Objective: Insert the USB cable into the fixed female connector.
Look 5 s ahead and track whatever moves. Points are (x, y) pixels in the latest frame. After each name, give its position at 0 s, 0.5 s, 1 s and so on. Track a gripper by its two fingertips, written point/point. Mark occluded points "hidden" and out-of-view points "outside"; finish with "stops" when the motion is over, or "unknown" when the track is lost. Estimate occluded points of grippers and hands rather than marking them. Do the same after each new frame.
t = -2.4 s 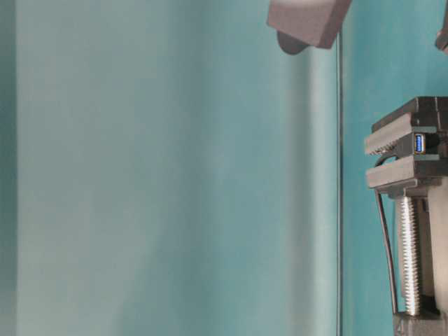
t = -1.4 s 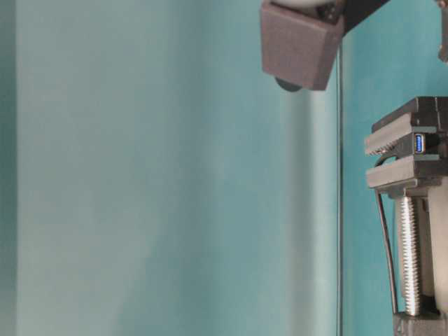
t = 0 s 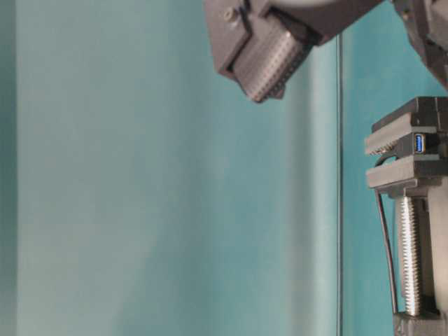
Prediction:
right gripper: outside (443, 136)/(447, 146) (436, 142)/(440, 155) (432, 139)/(435, 154) (433, 138)/(436, 153) (433, 137)/(435, 152) (431, 136)/(433, 151) stops

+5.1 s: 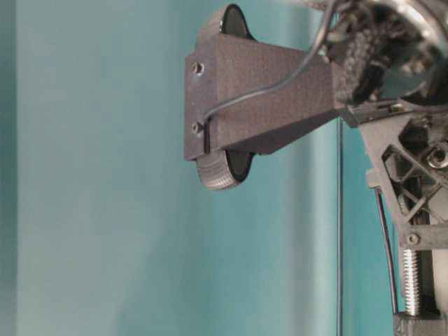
right gripper: (428, 135)/(430, 150) (428, 134)/(429, 150) (426, 134)/(427, 150) (425, 134)/(426, 150) (425, 134)/(426, 150) (425, 134)/(426, 150) (425, 134)/(427, 150) (427, 127)/(429, 159) (427, 119)/(431, 166) (425, 113)/(432, 171) (386, 87)/(398, 149)

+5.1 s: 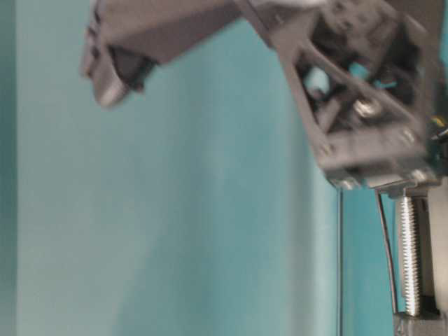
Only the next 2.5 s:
right gripper: (376, 81)/(389, 144) (315, 14)/(323, 56) outside outside outside outside

